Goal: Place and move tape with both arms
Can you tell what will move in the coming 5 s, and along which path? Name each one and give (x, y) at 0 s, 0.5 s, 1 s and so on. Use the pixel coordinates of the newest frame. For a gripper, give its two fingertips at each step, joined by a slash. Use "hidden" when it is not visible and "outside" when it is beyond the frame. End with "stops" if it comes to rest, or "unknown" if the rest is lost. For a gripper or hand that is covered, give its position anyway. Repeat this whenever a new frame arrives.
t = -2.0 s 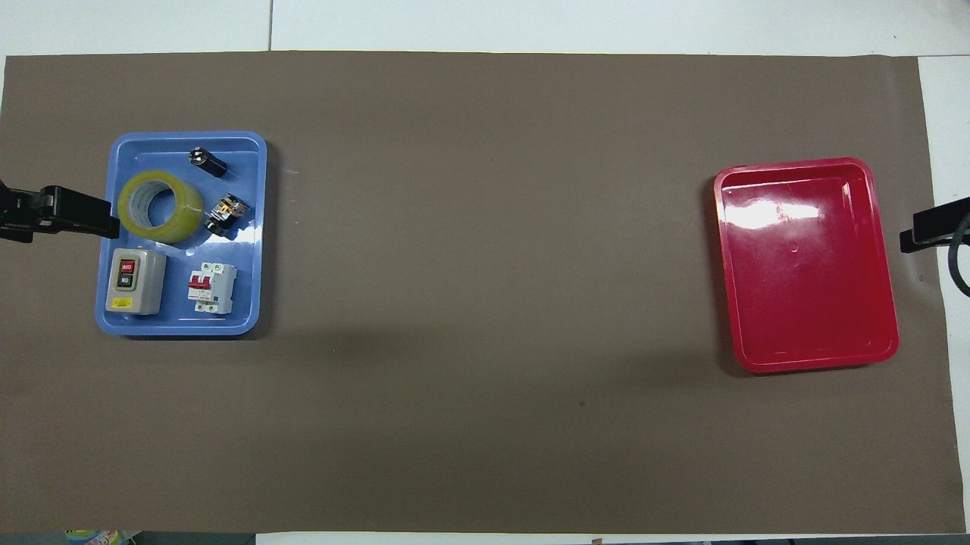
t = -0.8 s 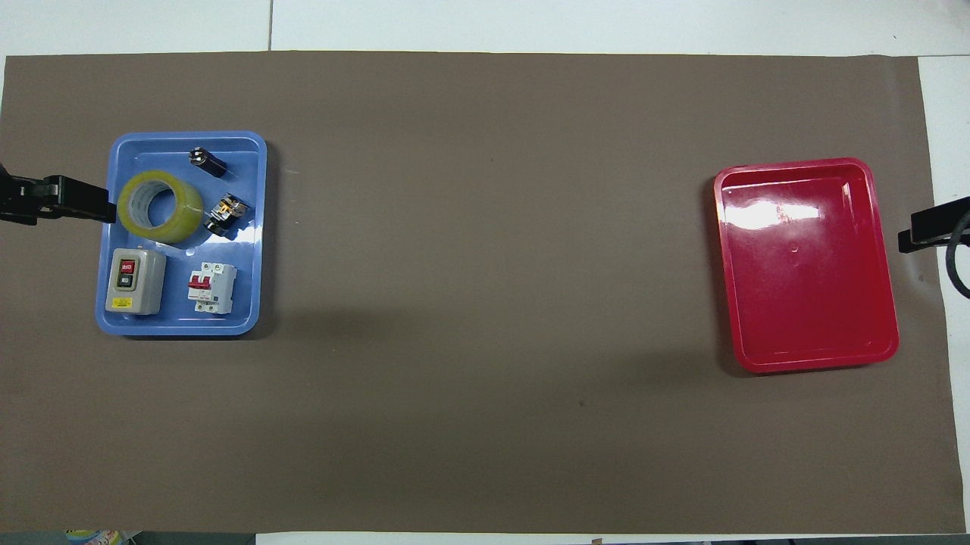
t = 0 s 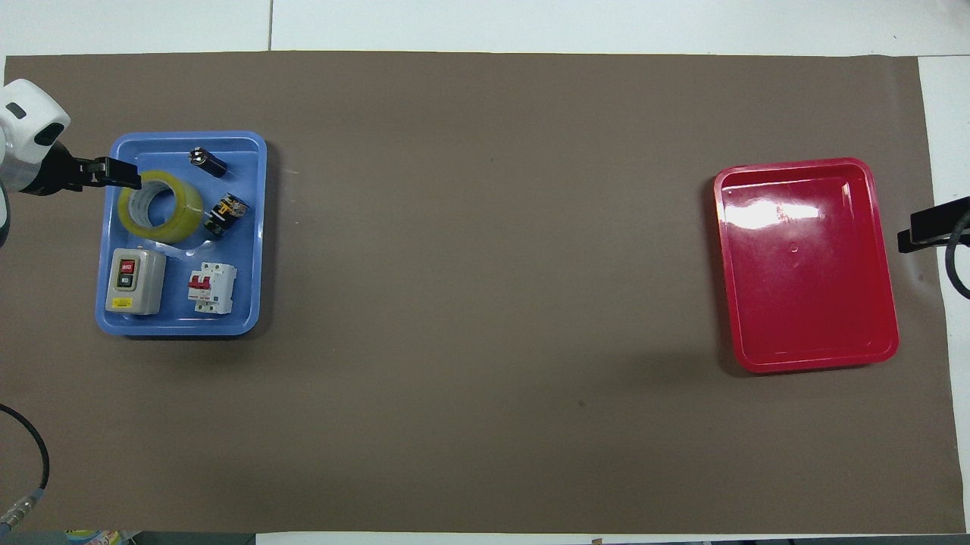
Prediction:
yellow tape roll: (161, 206) (161, 206) (161, 206) (166, 204) (155, 204) (158, 194) (323, 220) (418, 235) (505, 262) stops
robot's left gripper: (132, 179)/(76, 182) (154, 198)/(104, 201) (161, 202)/(113, 204) (146, 205)/(130, 206) (123, 203)/(111, 204) (128, 195)/(114, 197) (317, 219)/(303, 221) (444, 252)/(431, 254) (485, 261)/(467, 263) (450, 235)/(392, 249) (301, 234)/(235, 247)
robot's right gripper: outside/(906, 242) outside/(905, 242) outside/(907, 243) outside/(906, 243) outside/(905, 243) outside/(905, 243) outside/(904, 243) (911, 215)/(830, 217) (875, 227)/(797, 231) (860, 233)/(783, 238) (716, 245)/(642, 246)

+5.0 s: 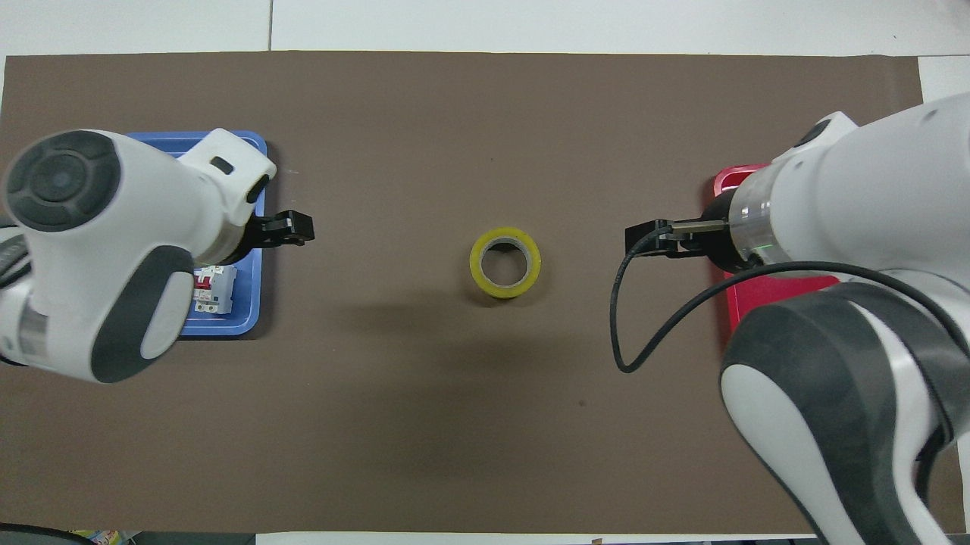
yellow tape roll: (505, 262) (505, 262) (505, 262) (505, 262) (505, 262) (505, 262) (506, 259) (526, 246) (638, 208) (793, 223) (803, 249)
robot's left gripper: (294, 234)/(227, 246) (130, 215)/(52, 229) (109, 221)/(28, 232) stops
robot's right gripper: (710, 246)/(636, 247) (658, 235)/(590, 235) (657, 223)/(590, 222) (596, 237)/(536, 241) (561, 258)/(507, 262) (553, 254)/(516, 257) (549, 255)/(522, 256) (558, 242)/(545, 243) (681, 201)/(667, 202) (836, 218)/(822, 219) (841, 247)/(829, 248)

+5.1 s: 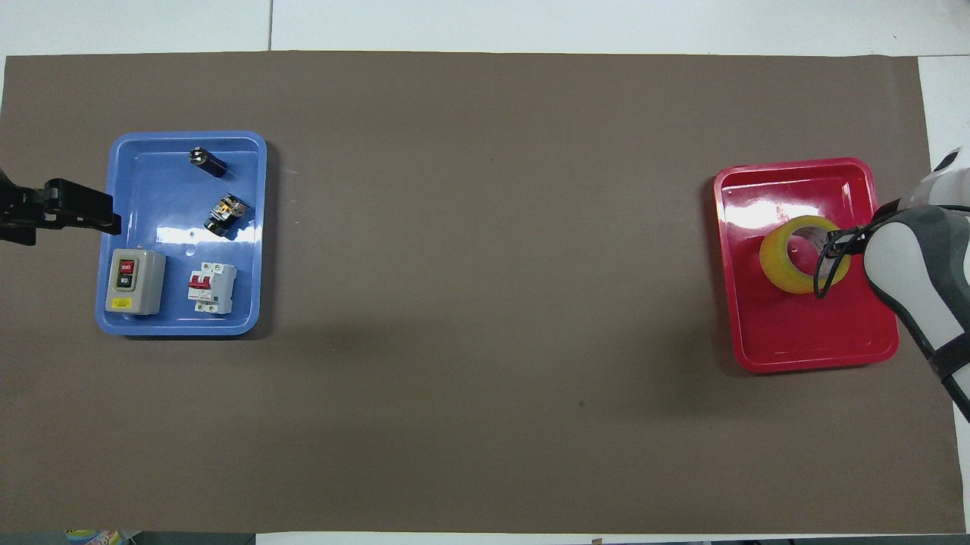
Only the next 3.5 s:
yellow tape roll: (805, 254) (820, 261) (815, 271) stops
robot's right gripper: (842, 249)/(829, 250) (857, 254)/(845, 255) (856, 264)/(838, 266) (899, 237)/(840, 244) (968, 248)/(897, 251) outside/(951, 271) outside/(949, 272) outside/(960, 265)

